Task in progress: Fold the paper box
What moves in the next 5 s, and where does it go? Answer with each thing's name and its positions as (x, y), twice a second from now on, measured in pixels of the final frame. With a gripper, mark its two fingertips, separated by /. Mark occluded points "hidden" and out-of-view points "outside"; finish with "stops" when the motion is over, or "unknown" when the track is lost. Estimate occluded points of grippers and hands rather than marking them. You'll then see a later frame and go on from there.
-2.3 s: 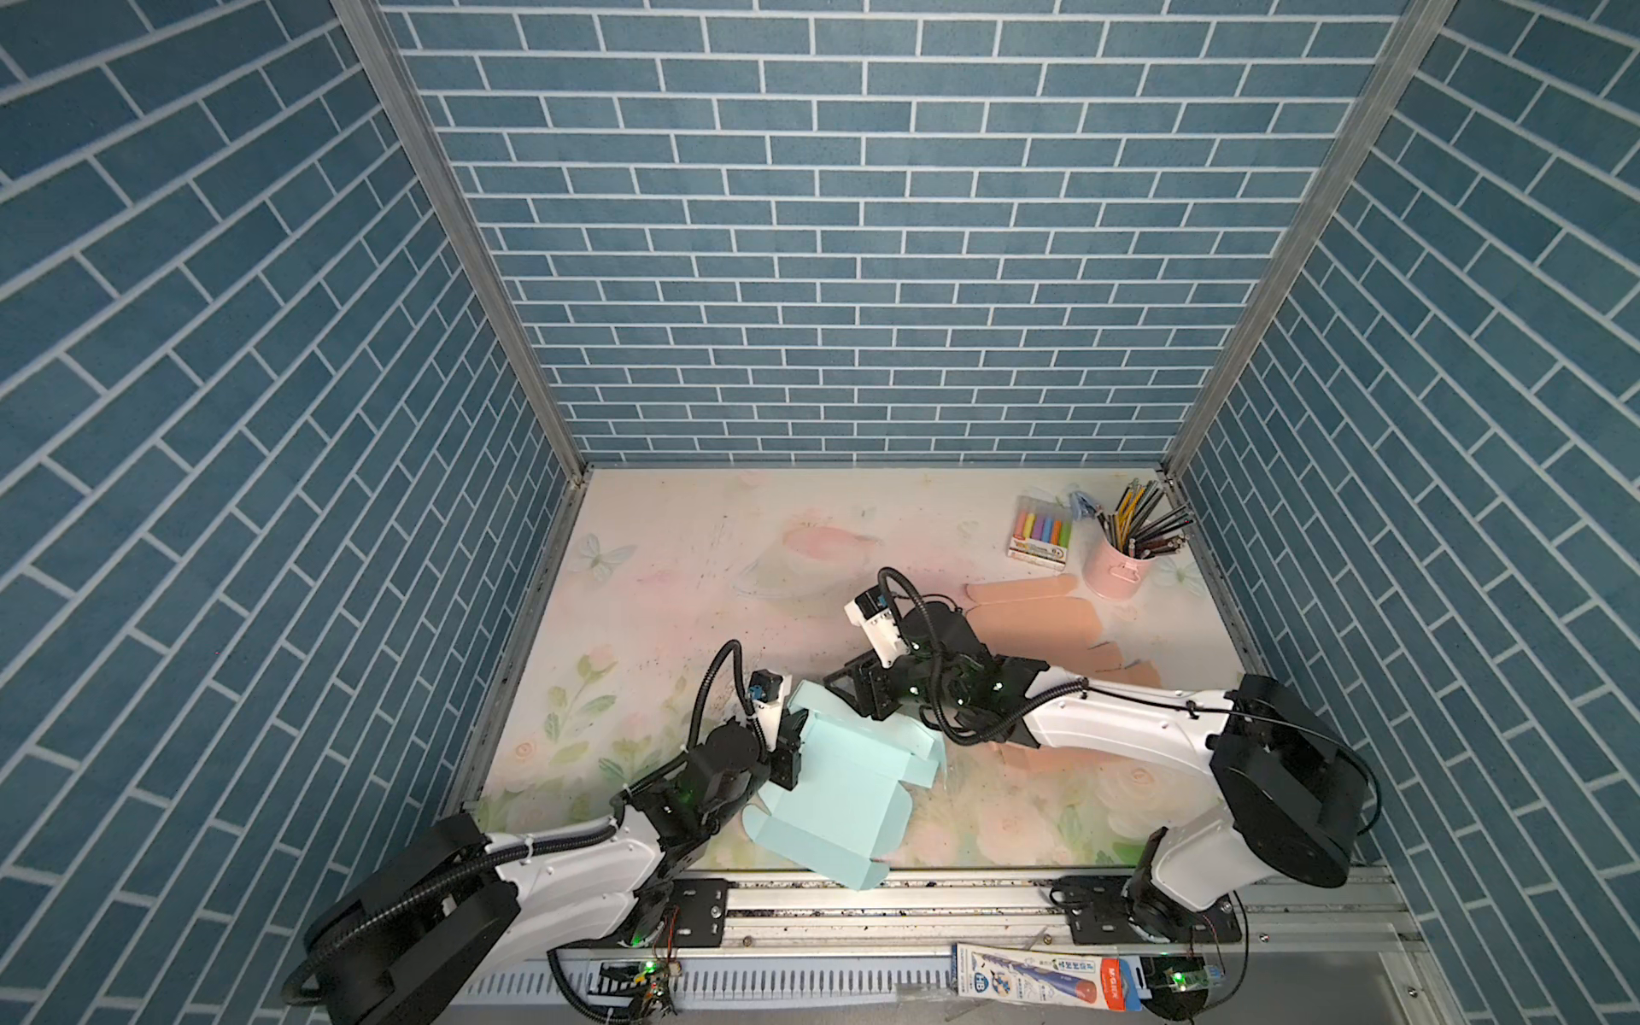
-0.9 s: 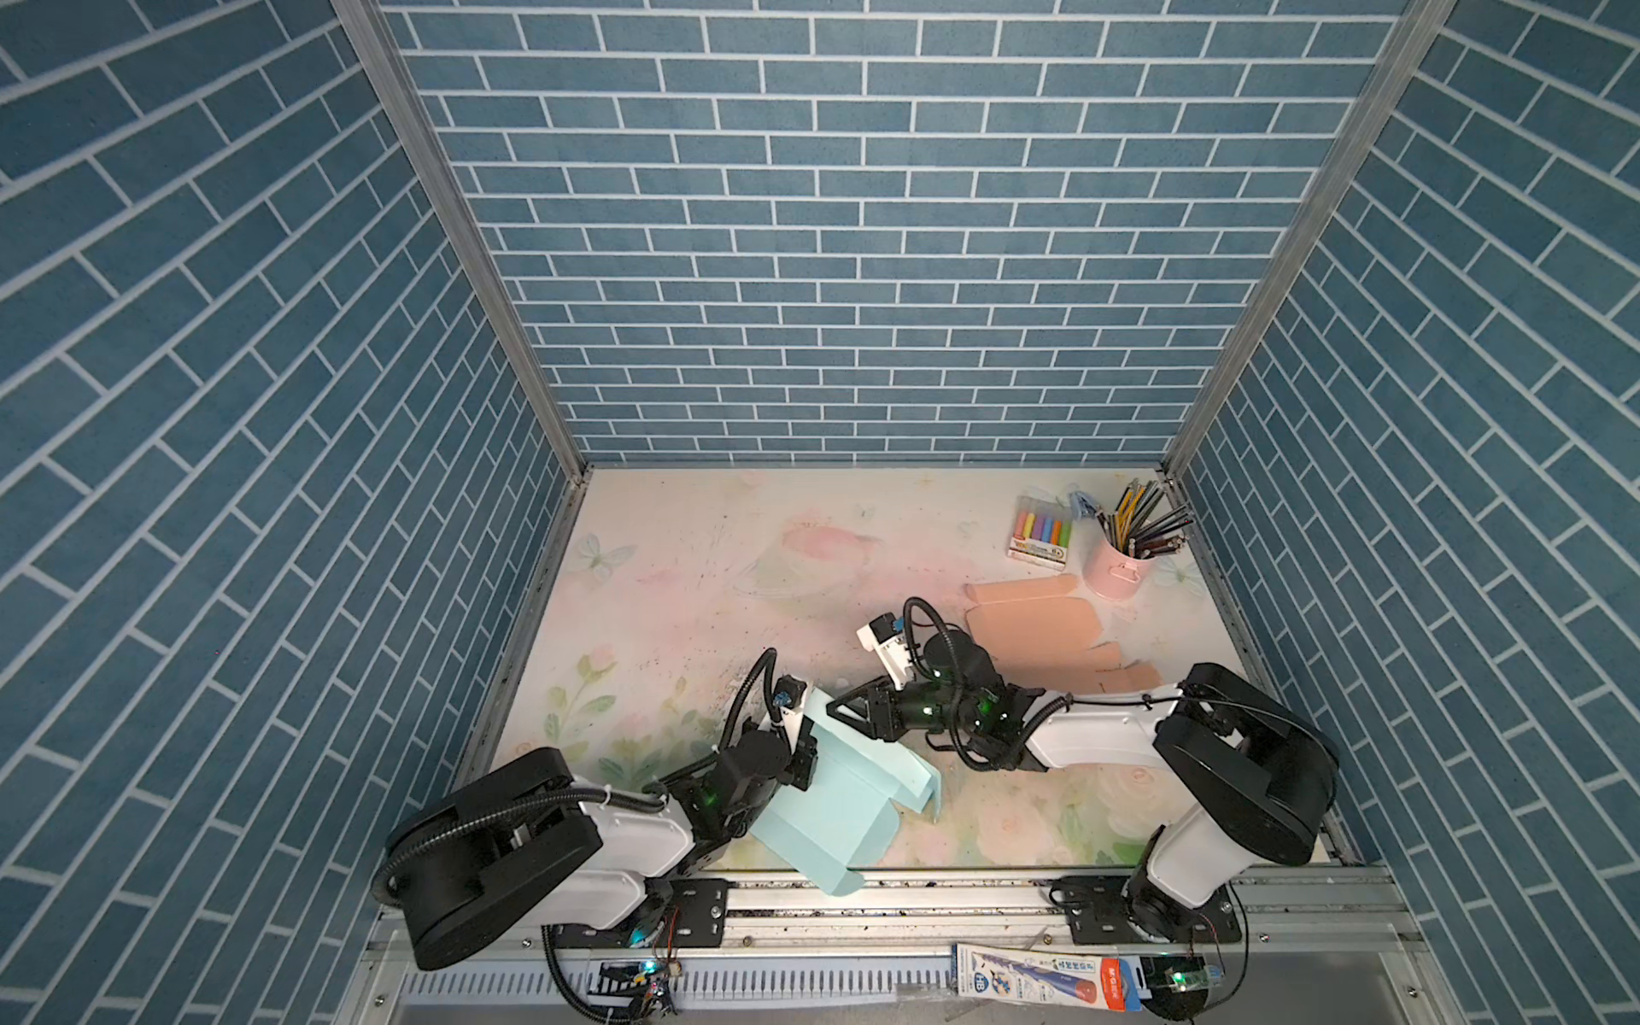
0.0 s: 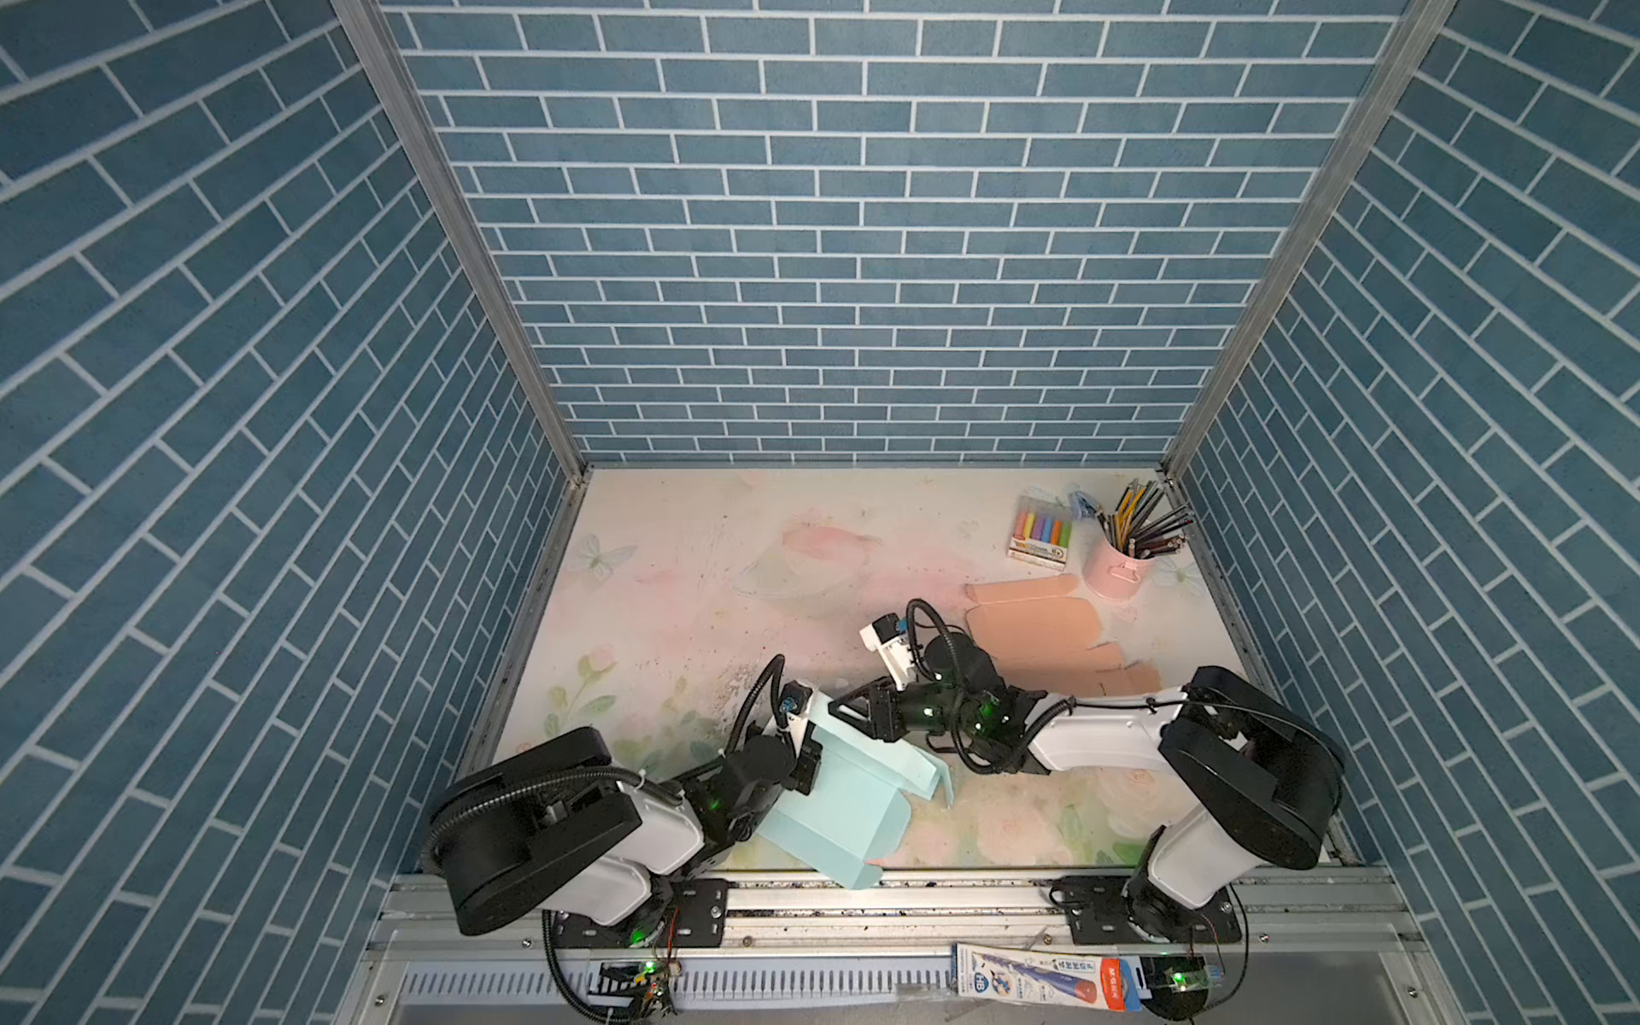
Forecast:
light blue paper box: (851, 784) (846, 787) (843, 792) (834, 776) (819, 745) (817, 741) (816, 741) stops
robot's left gripper: (813, 714)/(817, 716) (809, 709)/(817, 713) (807, 710)/(811, 712) (792, 698)/(796, 700) (758, 682)/(762, 681) stops
robot's right gripper: (829, 710)/(839, 705) (827, 713)/(837, 709) (829, 711)/(839, 707) (847, 692)/(861, 682) (896, 661)/(899, 658) (872, 674)/(873, 673) (867, 671)/(868, 670) (873, 661)/(873, 661) (857, 693)/(857, 692) (882, 667)/(882, 666) (865, 655)/(865, 654)

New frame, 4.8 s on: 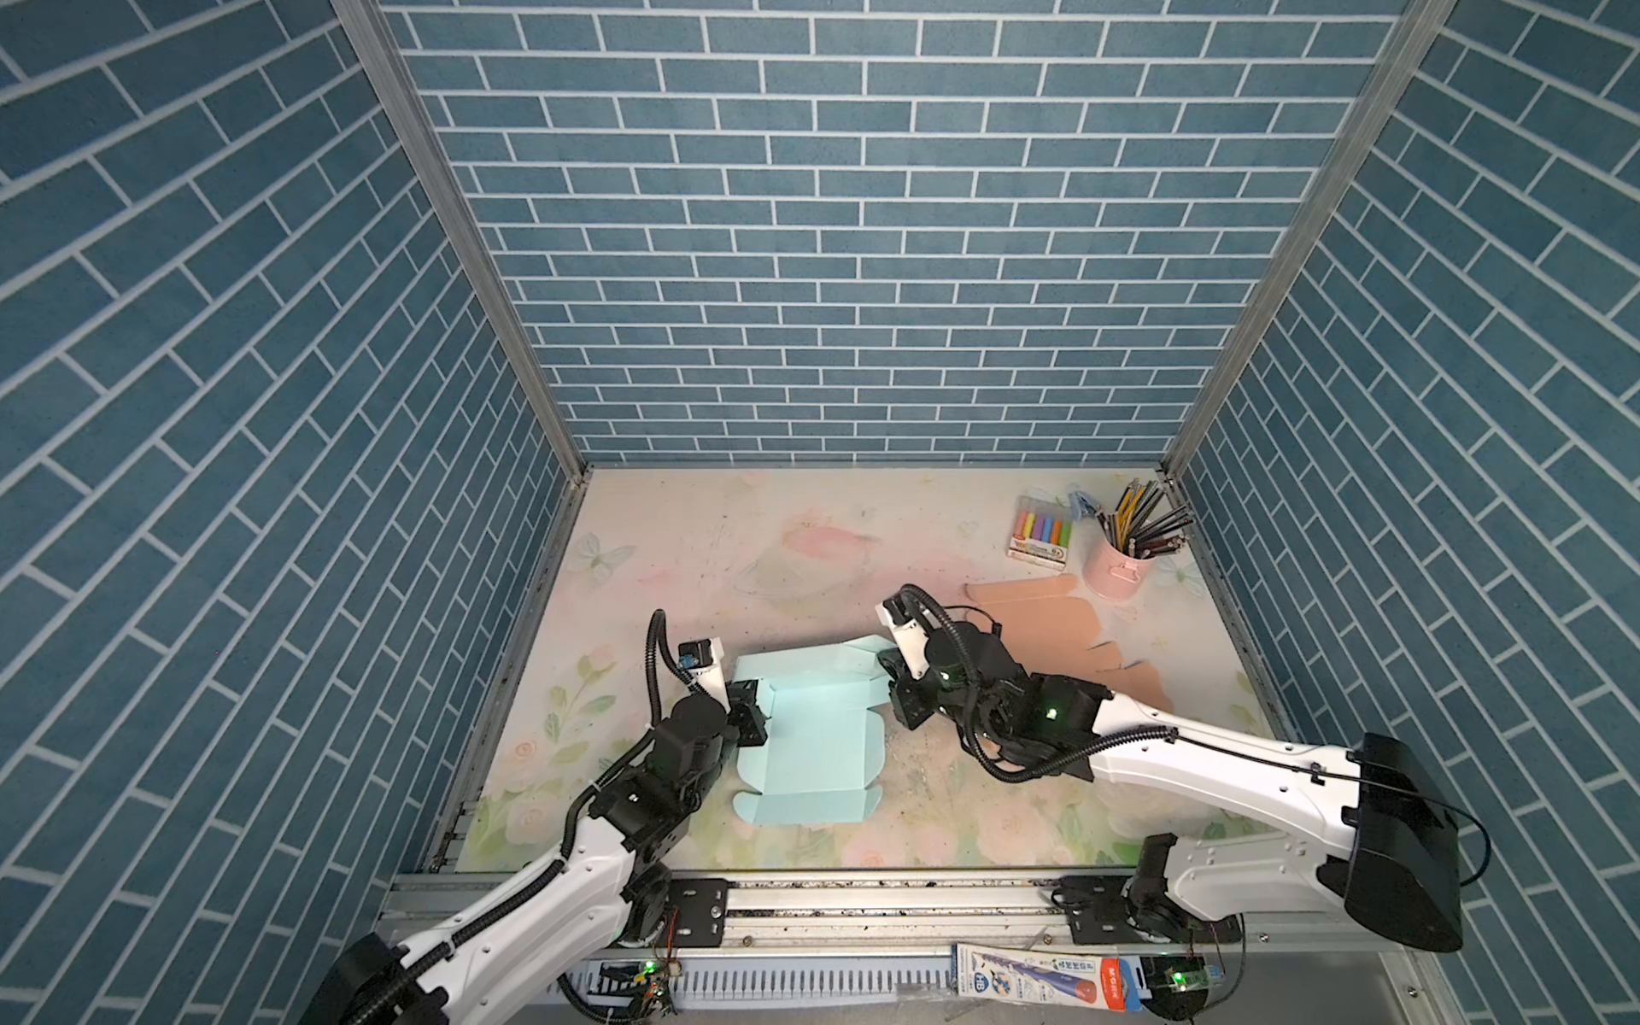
light blue paper box: (812, 730) (808, 727) (803, 723) (812, 697) (817, 697) (817, 701) (815, 707) (818, 721) stops
robot's left gripper: (751, 677)/(755, 677) (751, 677)/(755, 676) (744, 676)/(748, 676) (747, 651)/(750, 650) (756, 643)/(759, 643) (758, 649)/(762, 649) (751, 650)/(755, 650) (755, 661)/(759, 660) (775, 671)/(778, 671) stops
robot's right gripper: (881, 657)/(881, 656) (854, 666)/(855, 665) (858, 671)/(859, 670) (906, 695)/(907, 694) (888, 676)/(888, 676) (869, 669)/(870, 668) (876, 696)/(883, 685) (918, 677)/(934, 649) (891, 680)/(903, 657) (881, 678)/(888, 665) (856, 683)/(865, 672)

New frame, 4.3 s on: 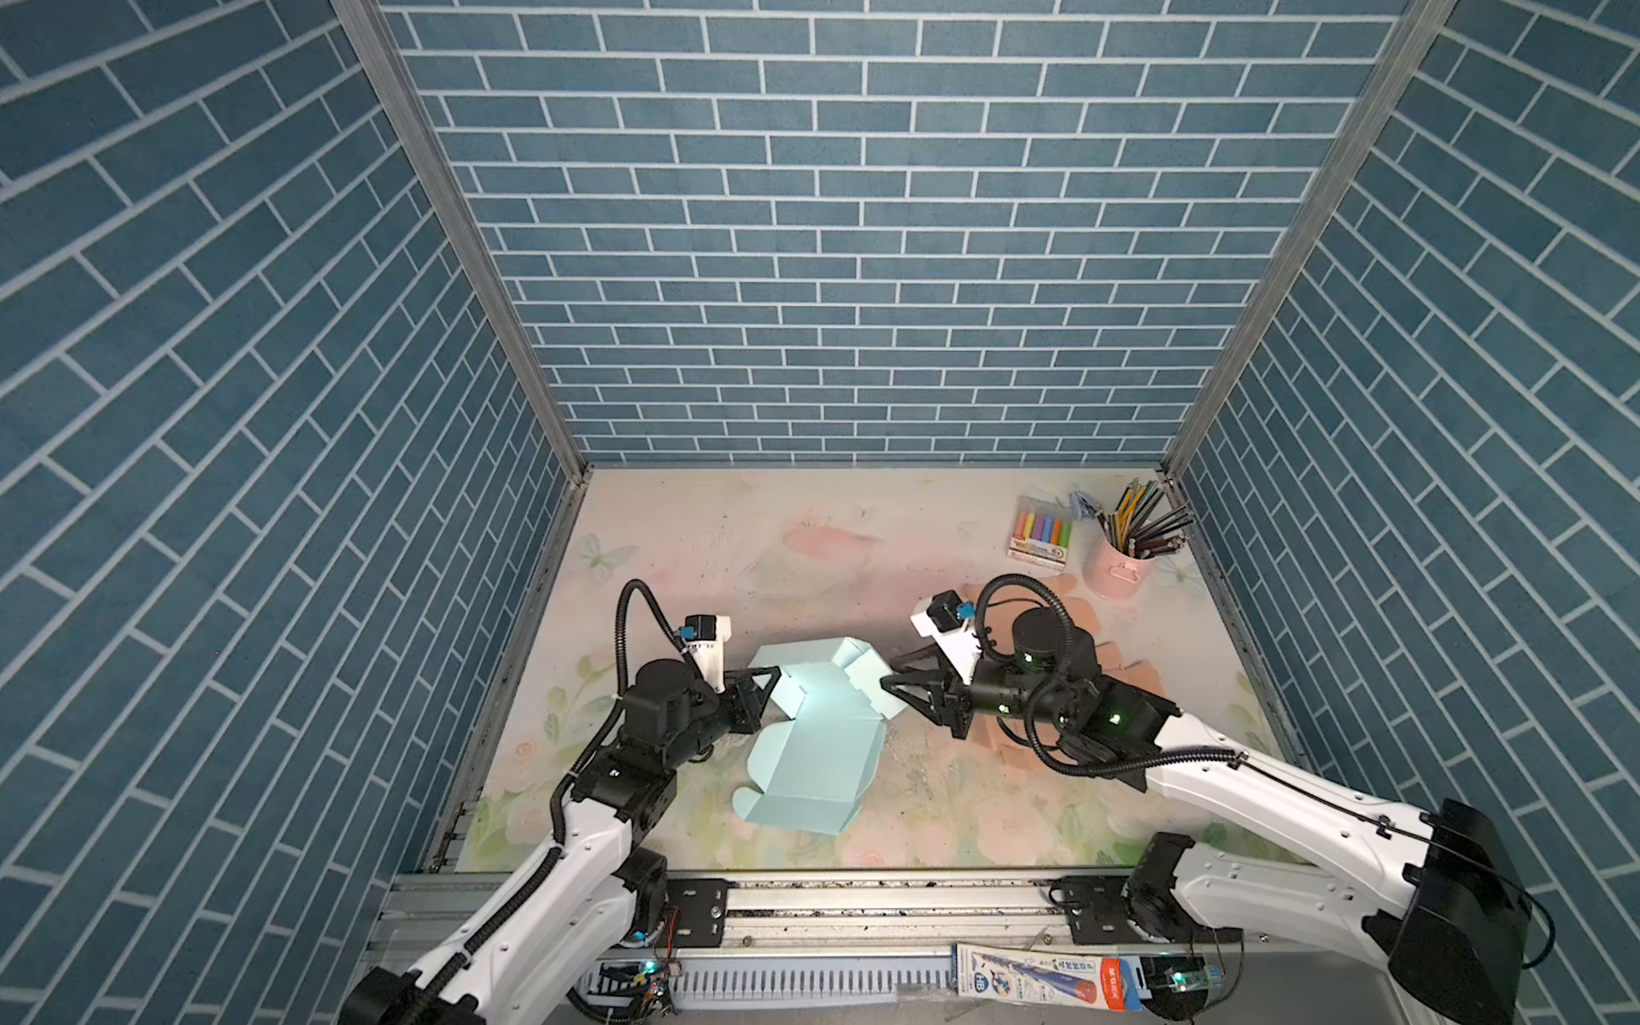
robot's left gripper: (777, 671)/(779, 671) (771, 674)/(774, 674) (756, 679)/(759, 679) stops
robot's right gripper: (883, 680)/(892, 664) (867, 683)/(874, 672) (832, 686)/(845, 672) (820, 678)/(837, 665) (830, 662)/(846, 652) (850, 644)/(854, 642) (853, 641)/(856, 639) (848, 643)/(859, 638) (842, 672)/(876, 654) (844, 680)/(872, 663) (841, 678)/(858, 665)

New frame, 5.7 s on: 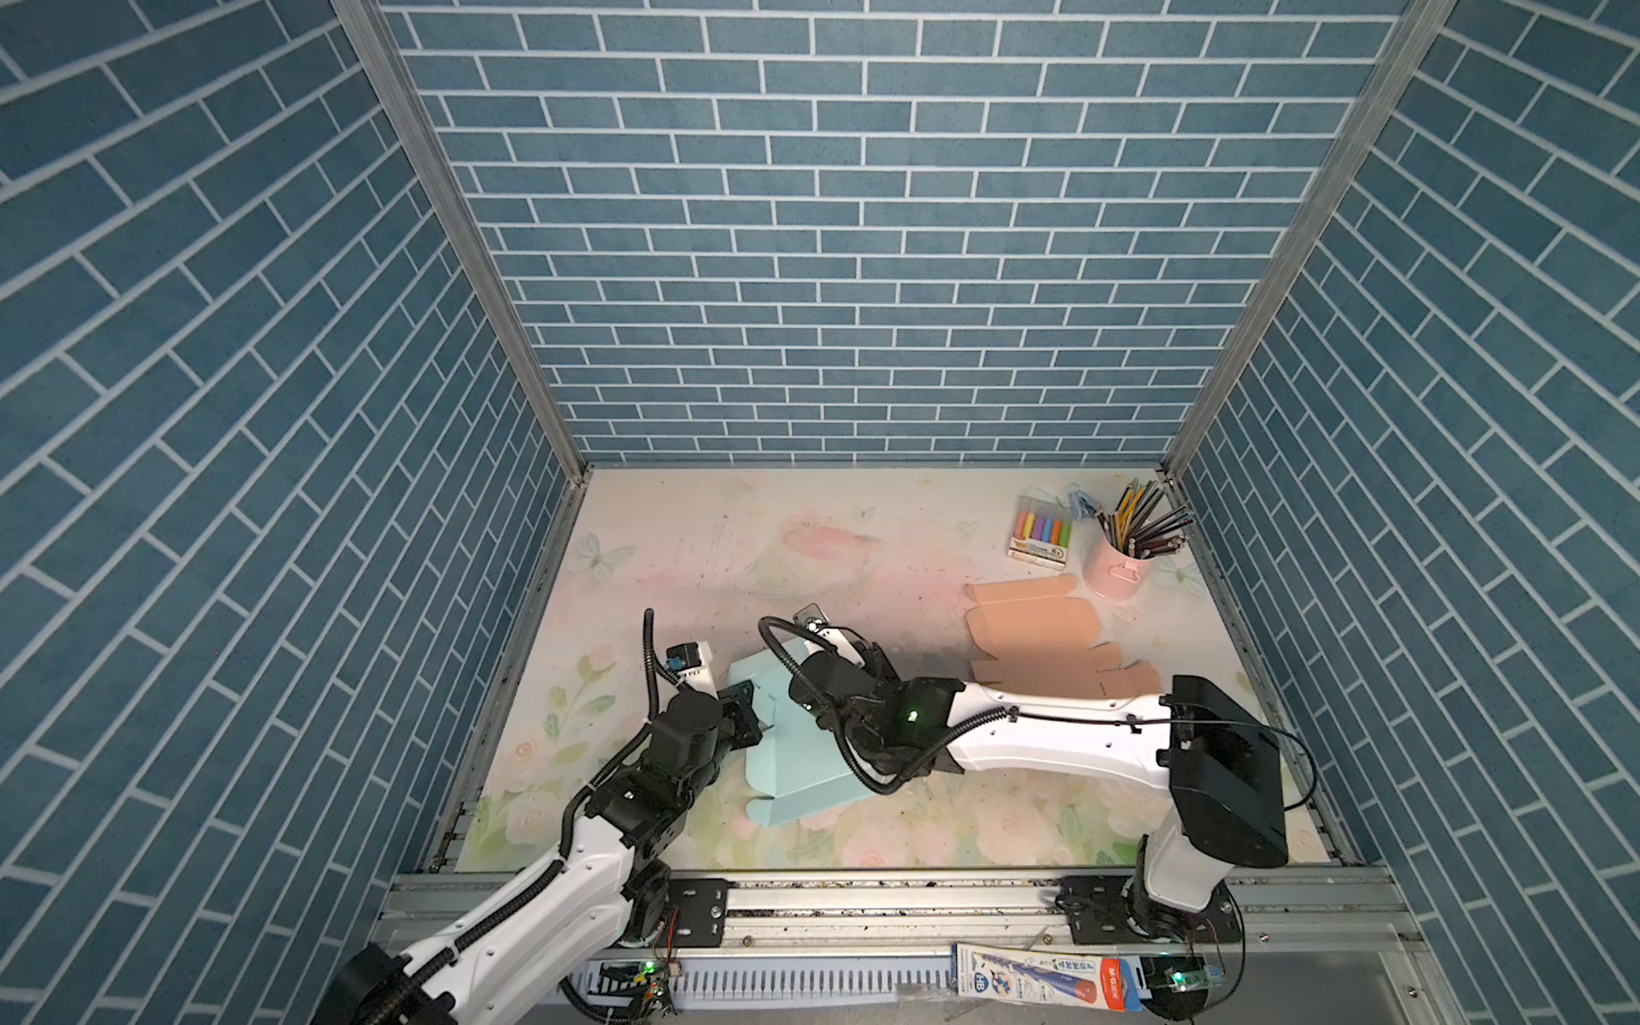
light blue paper box: (805, 730) (812, 730) (815, 728) (815, 728) (817, 726) (812, 720) (811, 723) (813, 731) (819, 738) (845, 773) (842, 778)
robot's left gripper: (748, 686)/(752, 685) (752, 685)/(756, 685) (753, 685)/(756, 685) (753, 685)/(757, 684) (754, 685)/(758, 684) (751, 682)/(755, 681) (752, 680)/(756, 679) (756, 680)/(760, 679) (766, 681)/(770, 681) (810, 695)/(814, 696) (816, 701)/(820, 702)
robot's right gripper: (825, 658)/(843, 647) (841, 643)/(847, 639) (844, 637)/(847, 635) (842, 636)/(847, 633) (846, 637)/(849, 635) (841, 631)/(844, 630) (839, 636)/(851, 630) (827, 645)/(851, 632) (821, 639)/(863, 617) (833, 650)/(860, 637) (826, 692)/(849, 681)

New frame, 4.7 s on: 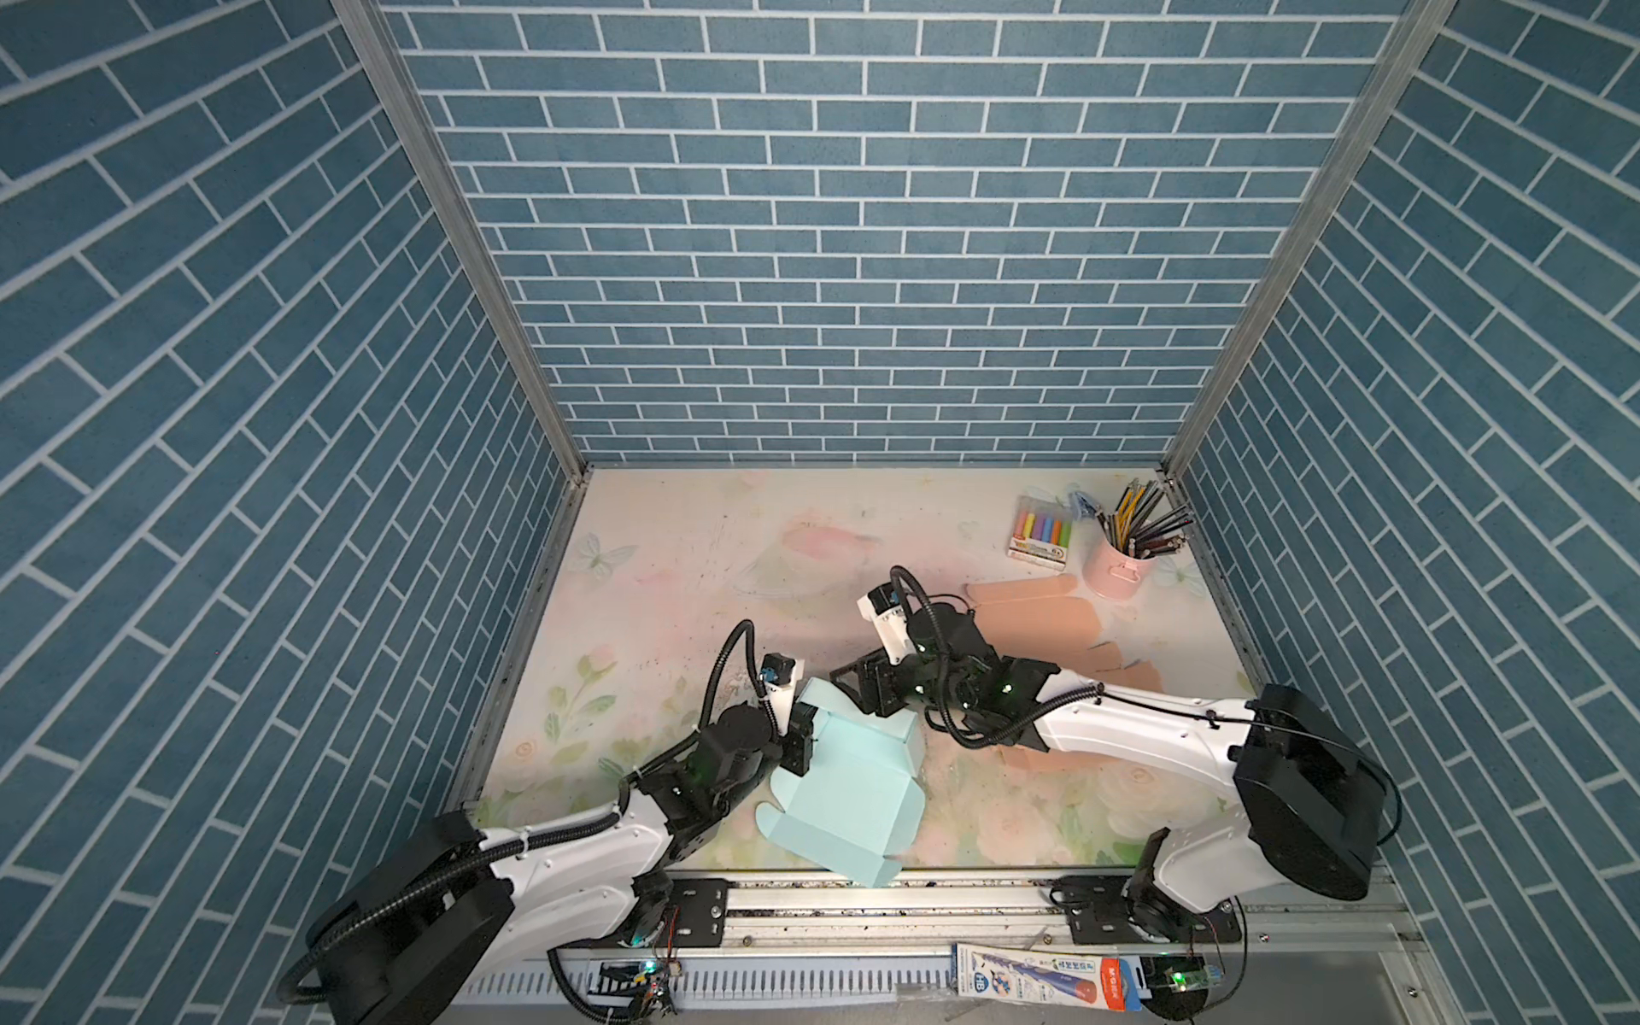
light blue paper box: (843, 779) (840, 778) (838, 776) (840, 774) (840, 774) (840, 774) (848, 759) (863, 732) (880, 711) stops
robot's left gripper: (815, 699)/(819, 700) (817, 697)/(821, 699) (818, 694)/(822, 697) (809, 696)/(822, 702) (805, 709)/(820, 716) (792, 714)/(813, 722) (782, 723)/(807, 731) (784, 704)/(813, 710) (769, 703)/(802, 704) (790, 725)/(833, 723) (816, 719)/(836, 717)
robot's right gripper: (833, 675)/(858, 663) (826, 696)/(846, 687) (828, 701)/(848, 692) (841, 705)/(868, 694) (840, 707)/(874, 690) (833, 711)/(868, 685) (847, 717)/(880, 691) (879, 704)/(908, 687) (909, 688)/(933, 681) stops

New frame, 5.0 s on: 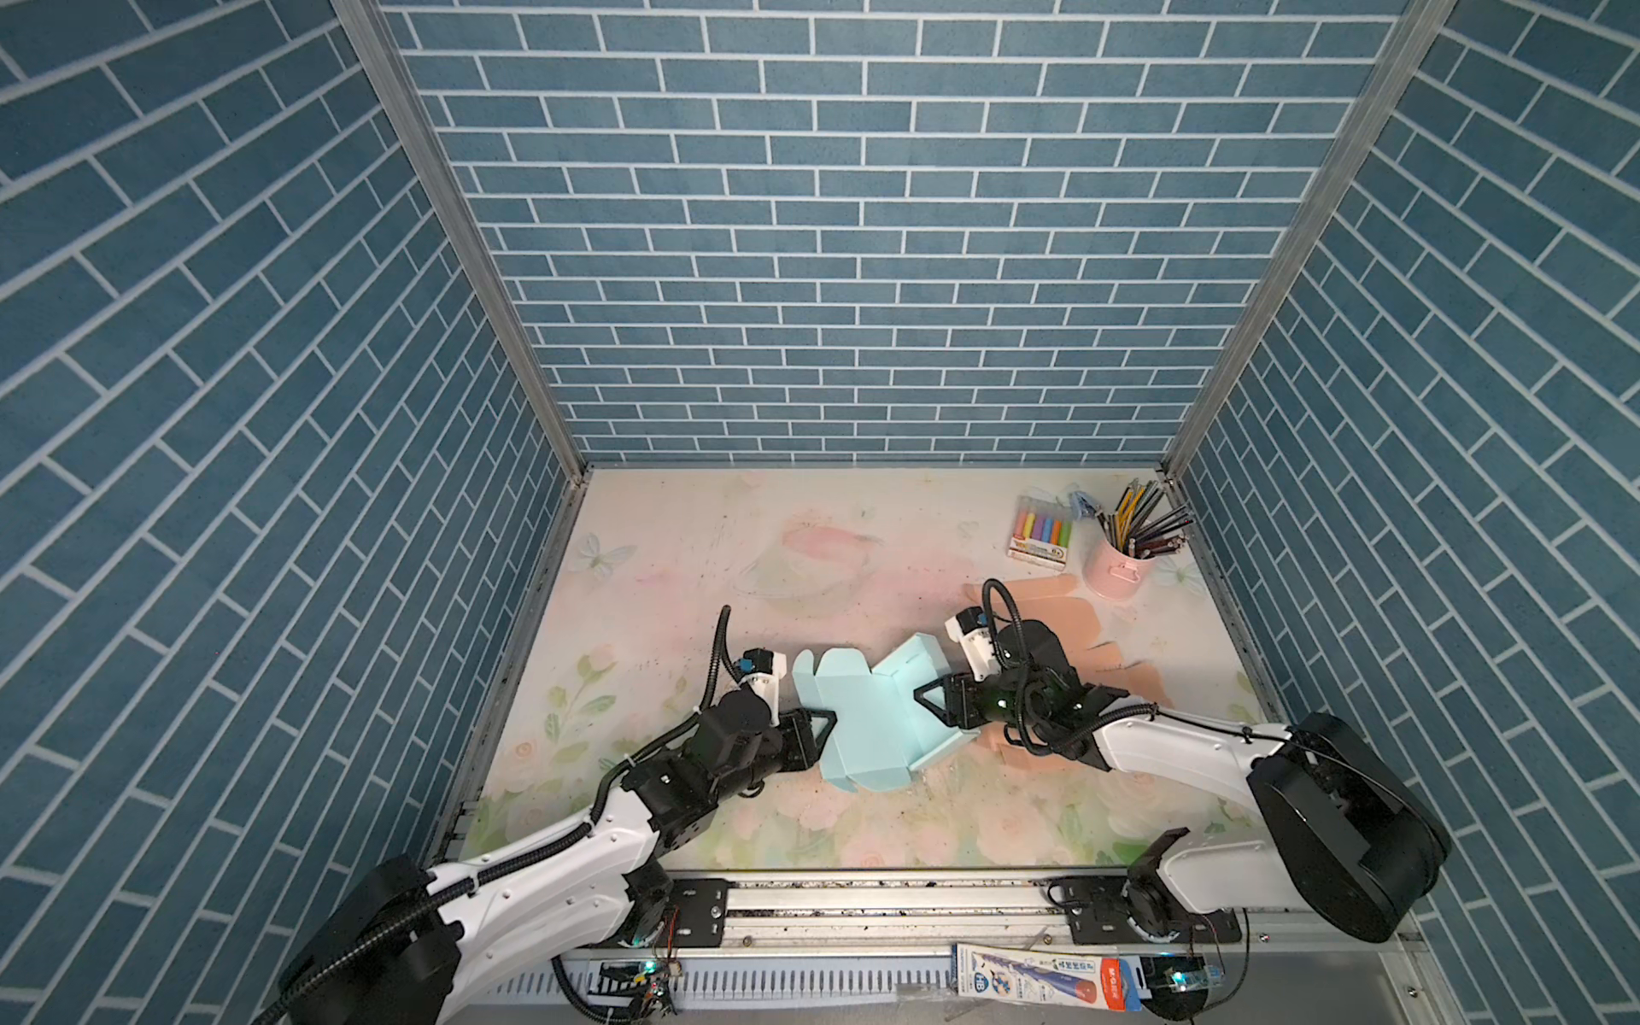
light blue paper box: (881, 710) (879, 707) (875, 702) (866, 689) (860, 700) (856, 714) (856, 723) (856, 725) (850, 721) (853, 707) (866, 689)
robot's left gripper: (817, 719)/(835, 717) (821, 711)/(823, 711) (819, 696)/(820, 696) (822, 674)/(824, 674) (825, 675)/(827, 676) (823, 684)/(825, 685) (827, 691)/(829, 692) (829, 688)/(831, 690) (820, 679)/(832, 686) (775, 656)/(823, 673) (761, 678)/(808, 684)
robot's right gripper: (915, 695)/(936, 690) (915, 696)/(940, 689) (921, 712)/(952, 698) (938, 706)/(971, 688) (937, 690)/(967, 659) (891, 676)/(912, 635) (867, 661)/(881, 621) (868, 662)/(874, 642) (876, 654)/(877, 650) (890, 640)/(891, 639) (902, 634)/(902, 633)

